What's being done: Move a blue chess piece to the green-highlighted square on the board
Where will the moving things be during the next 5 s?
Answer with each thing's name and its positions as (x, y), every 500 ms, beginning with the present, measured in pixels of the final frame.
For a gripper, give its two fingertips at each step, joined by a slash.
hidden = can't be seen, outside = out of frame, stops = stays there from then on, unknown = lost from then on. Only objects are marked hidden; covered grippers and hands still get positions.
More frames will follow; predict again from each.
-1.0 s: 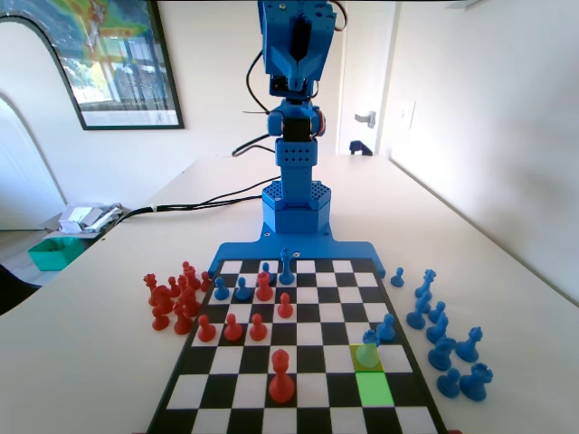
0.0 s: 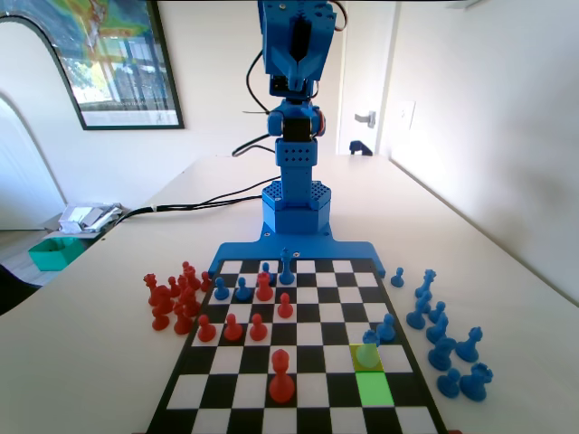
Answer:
gripper: (287, 108)/(287, 108) (289, 108)/(289, 108) (292, 101)/(292, 101) (286, 160)/(286, 160) (328, 282)/(329, 282) (362, 333)/(381, 343) (362, 354)/(381, 364) (351, 353)/(369, 364) (353, 364)/(371, 375) (355, 365)/(361, 368) (359, 365)/(366, 368)

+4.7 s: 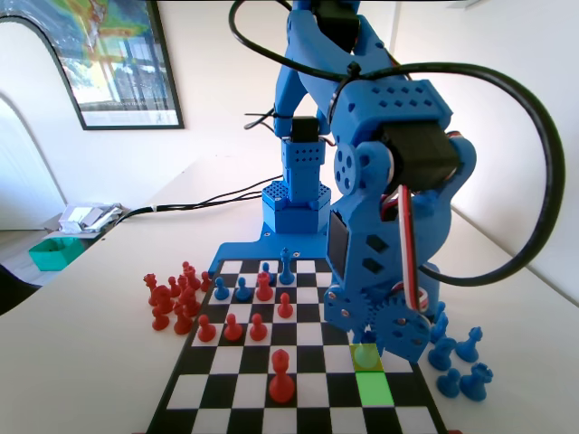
blue chess piece: (366, 351) (368, 362) (370, 374) (374, 379) stops
gripper: (354, 363)/(360, 366) (370, 375)/(377, 379) (355, 387)/(362, 391) (358, 391)/(365, 395) (362, 390)/(385, 403) (383, 359)/(389, 362) (336, 185)/(336, 185) (284, 121)/(284, 121) (284, 136)/(284, 136) (286, 108)/(286, 108) (289, 107)/(289, 107)

